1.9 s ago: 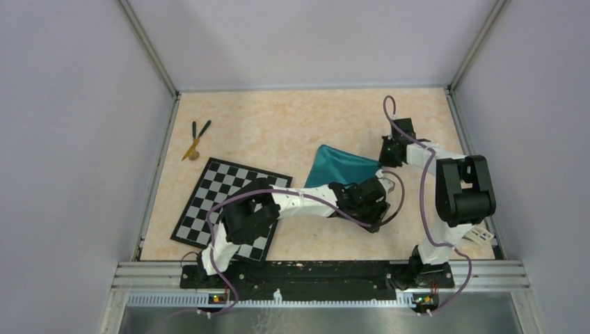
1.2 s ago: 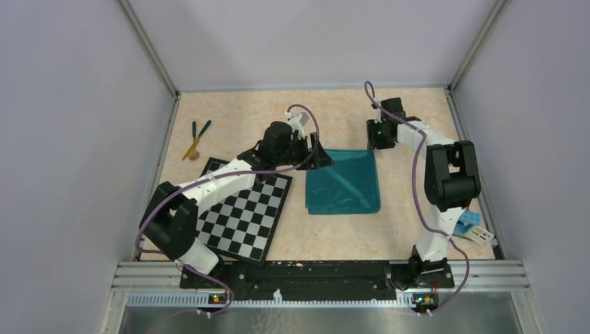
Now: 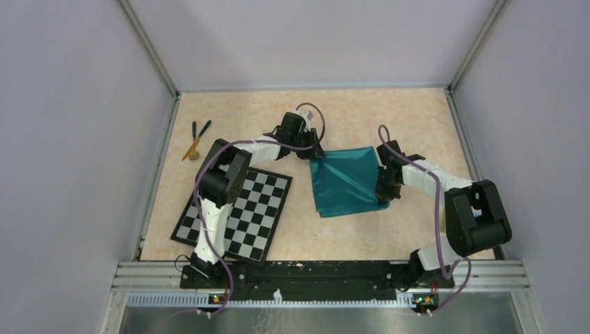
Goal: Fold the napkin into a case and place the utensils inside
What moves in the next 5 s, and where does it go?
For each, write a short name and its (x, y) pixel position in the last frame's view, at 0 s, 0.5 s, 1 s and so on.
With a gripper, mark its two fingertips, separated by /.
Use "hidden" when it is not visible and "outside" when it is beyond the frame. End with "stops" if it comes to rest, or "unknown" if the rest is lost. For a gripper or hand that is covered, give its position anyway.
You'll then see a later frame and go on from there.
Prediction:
teal cloth napkin: (348, 182) (348, 182) (348, 182) (348, 182) (348, 182) (348, 183) (349, 183) (350, 185) (351, 187) (350, 192) (351, 194)
robot's left gripper: (320, 157)/(325, 156) (308, 143)/(321, 140) (250, 134)/(267, 131) (240, 150)/(257, 146) (241, 152)/(257, 147) (263, 172)/(275, 165) (296, 185)/(307, 172) (310, 176)/(318, 166) (314, 165)/(314, 164) (307, 169)/(307, 169) (326, 166)/(326, 166)
robot's right gripper: (381, 200)/(381, 200) (350, 177)/(370, 175) (316, 206)/(328, 202) (315, 212)/(327, 207) (320, 210)/(324, 209) (325, 211)/(325, 211) (332, 204)/(332, 204) (335, 200)/(335, 200) (334, 206)/(334, 206) (330, 218)/(330, 218) (342, 222)/(342, 222)

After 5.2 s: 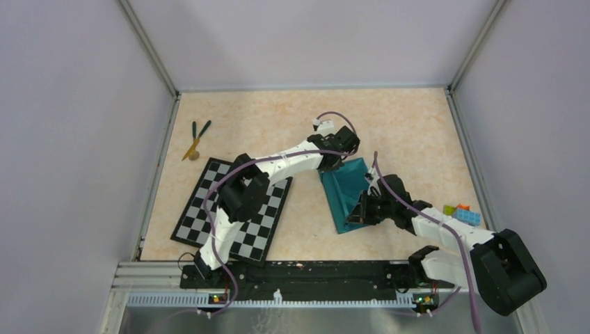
teal cloth napkin: (351, 195) (352, 196) (354, 197) (355, 194) (356, 192) (353, 188) (351, 184) (349, 181) (349, 178) (348, 175) (347, 173)
robot's left gripper: (329, 166)/(329, 166) (336, 169)/(336, 169) (344, 170)/(344, 170) (343, 166)/(343, 166) (342, 165)/(343, 165) (338, 164)/(347, 162) (335, 158)/(352, 155) (330, 152)/(334, 151) (334, 153)/(336, 152) (332, 155)/(333, 154) (329, 154)/(329, 154)
robot's right gripper: (347, 220)/(347, 220) (351, 222)/(351, 222) (354, 224)/(354, 224) (352, 208)/(365, 210) (351, 195)/(354, 195) (351, 190)/(351, 190) (350, 187)/(350, 187) (349, 185)/(349, 185) (347, 179)/(347, 179) (348, 178)/(348, 178) (336, 167)/(346, 167)

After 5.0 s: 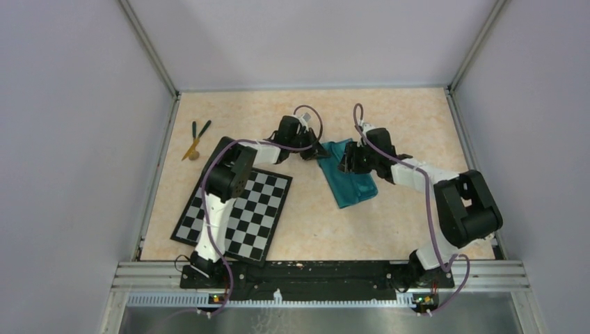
robot's left gripper: (329, 155)/(329, 155) (329, 154)/(329, 154) (329, 154)/(329, 154) (334, 146)/(335, 145) (335, 144)/(335, 144) (328, 149)/(331, 147) (327, 143)/(328, 142) (325, 146)/(327, 144) (324, 141)/(332, 137) (343, 174)/(355, 176) (363, 191)/(379, 198)
robot's right gripper: (338, 167)/(348, 167) (317, 172)/(320, 172) (328, 203)/(332, 204) (333, 171)/(338, 173) (332, 168)/(332, 168) (331, 153)/(332, 154) (332, 147)/(333, 148) (334, 144)/(336, 147) (356, 171)/(361, 174) (366, 186)/(376, 191) (403, 175)/(414, 184)

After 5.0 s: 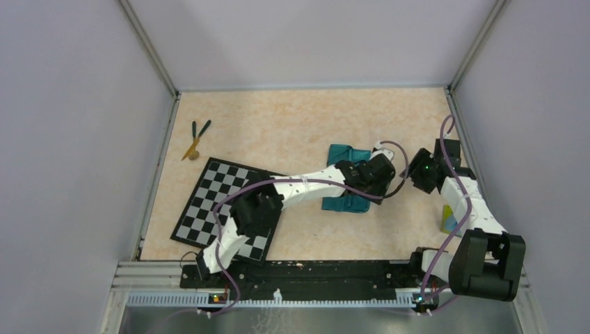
robot's left gripper: (363, 191)/(379, 198) (357, 201)/(372, 208) (354, 206)/(368, 215) (356, 208)/(364, 213) (357, 210)/(357, 210) (357, 205)/(357, 205) (357, 208)/(357, 208) (360, 210)/(366, 213) (343, 178)/(346, 178) stops
robot's right gripper: (403, 175)/(414, 184) (402, 177)/(412, 185) (401, 178)/(411, 186) (399, 179)/(409, 186) (383, 179)/(396, 190) (365, 180)/(372, 188) (366, 173)/(369, 177) (367, 172)/(367, 172) (365, 175)/(365, 175) (366, 173)/(366, 173) (357, 164)/(357, 164)

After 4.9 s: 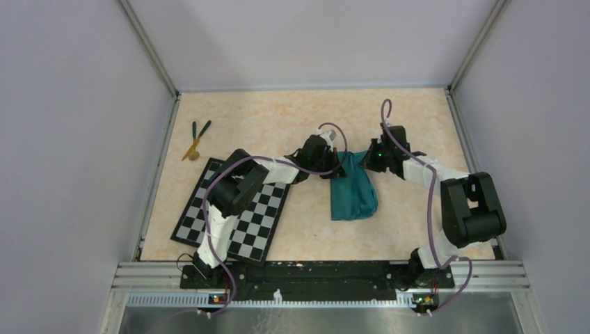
robot's left gripper: (346, 175)/(346, 175) (346, 175)/(346, 175) (332, 173)/(338, 172) (336, 179)/(337, 179) (336, 181)/(338, 181) (330, 185)/(341, 183) (333, 183)/(346, 183) (334, 181)/(339, 181) stops
robot's right gripper: (359, 164)/(359, 164) (351, 167)/(351, 167) (354, 166)/(354, 166) (347, 166)/(347, 166) (345, 170)/(345, 170) (341, 170)/(341, 170) (341, 171)/(341, 171) (341, 167)/(341, 167) (339, 162)/(351, 168) (349, 156)/(362, 162) (348, 154)/(354, 157)

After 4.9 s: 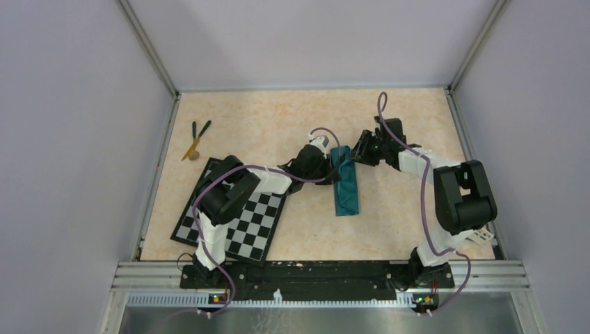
robot's left gripper: (335, 179)/(339, 178) (335, 179)/(339, 179) (330, 181)/(341, 181) (333, 154)/(336, 154) (337, 154)/(341, 157) (334, 156)/(339, 159) (326, 152)/(333, 155) (328, 152)/(333, 155) stops
robot's right gripper: (348, 157)/(354, 159) (348, 154)/(351, 155) (347, 153)/(347, 153) (344, 153)/(344, 153) (342, 151)/(342, 151) (342, 151)/(342, 151) (342, 151)/(342, 151) (341, 151)/(341, 151) (341, 151)/(341, 151) (340, 151)/(340, 151) (331, 157)/(331, 157)

